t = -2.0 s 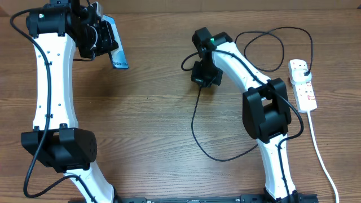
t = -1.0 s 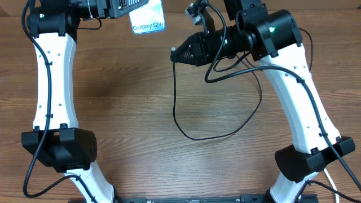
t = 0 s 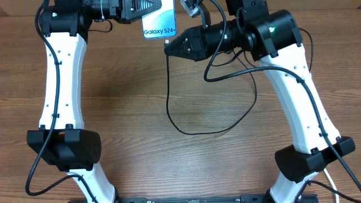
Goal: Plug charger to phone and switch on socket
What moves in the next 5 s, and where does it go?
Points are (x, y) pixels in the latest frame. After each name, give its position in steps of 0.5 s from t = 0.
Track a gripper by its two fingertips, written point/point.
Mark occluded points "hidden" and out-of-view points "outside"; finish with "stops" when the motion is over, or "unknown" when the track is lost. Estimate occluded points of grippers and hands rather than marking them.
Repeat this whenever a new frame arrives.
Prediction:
robot's right gripper: (168, 51)/(168, 51) (166, 52)/(166, 52) (163, 53)/(163, 53) (162, 50)/(162, 50) (161, 51)/(161, 51) (160, 50)/(160, 50) stops

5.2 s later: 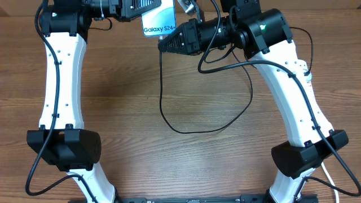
Galaxy smartphone: (158, 4) (158, 3) (158, 3) (158, 4) (152, 10) (147, 16) (121, 35) (117, 39) stops
black charger cable: (232, 74) (232, 74) (232, 74) (233, 74) (238, 79) (244, 83) (255, 91) (260, 97) stops
robot's left gripper: (160, 2)/(160, 1) (160, 1)/(160, 1) (160, 1)/(160, 1) (161, 1)/(161, 1) (162, 1)/(162, 1) (145, 21)/(146, 20) (119, 43)/(119, 42) stops
robot's right gripper: (162, 48)/(162, 48) (162, 46)/(162, 46) (162, 46)/(162, 46) (162, 46)/(162, 46) (166, 48)/(166, 48) (187, 73)/(187, 73) (197, 105)/(197, 105) (195, 122)/(208, 121) (186, 124)/(210, 120) (186, 130)/(201, 125) (190, 130)/(200, 127)

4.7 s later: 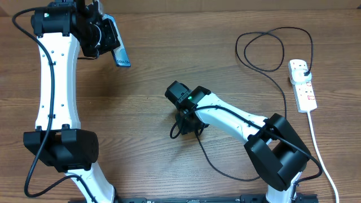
Galaxy smartphone: (117, 41) (116, 41) (125, 39) (133, 38) (140, 35) (147, 31) (155, 29) (158, 30) stops
black charger cable: (259, 96) (259, 96) (258, 96) (257, 96) (253, 93) (248, 89) (242, 87) (239, 83) (238, 80) stops
robot's left gripper: (118, 45)/(118, 44) (118, 45)/(119, 45) (118, 45)/(119, 45) (124, 44)/(124, 44) (150, 37)/(150, 37) (155, 31)/(155, 31) (159, 32)/(159, 32) stops
robot's right gripper: (185, 129)/(197, 125) (191, 129)/(198, 127) (192, 129)/(195, 128) (192, 128)/(192, 128) (177, 117)/(177, 117) (175, 100)/(175, 100) (165, 98)/(165, 98) (161, 87)/(161, 87) (161, 79)/(161, 79) stops

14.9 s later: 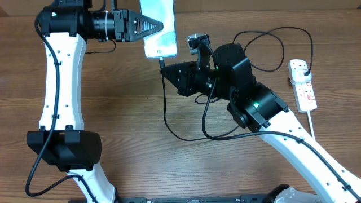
Galaxy smartphone: (159, 23) (158, 23) (148, 25) (122, 35) (96, 48) (88, 54) (87, 53) (87, 53) (87, 52) (90, 51) (92, 50)
black charger cable: (236, 77) (232, 77) (230, 77) (230, 77) (230, 77) (231, 77) (234, 79) (247, 87) (253, 90) stops
robot's left gripper: (162, 25)/(162, 25) (161, 25)/(161, 25) (156, 24)/(156, 24) (127, 39)/(128, 39) (93, 53)/(94, 53) (88, 58)/(89, 58) (89, 58)/(90, 58) (89, 58)/(90, 58) (89, 58)/(90, 57) (91, 57)/(91, 57) (95, 56)/(96, 55)
robot's right gripper: (164, 70)/(164, 70) (162, 67)/(162, 67) (166, 74)/(170, 73) (161, 69)/(183, 69) (150, 62)/(168, 60) (142, 90)/(152, 87) (152, 107)/(152, 107) (178, 130)/(178, 130) (190, 144)/(193, 143) (167, 108)/(184, 105) (180, 108)/(186, 107)

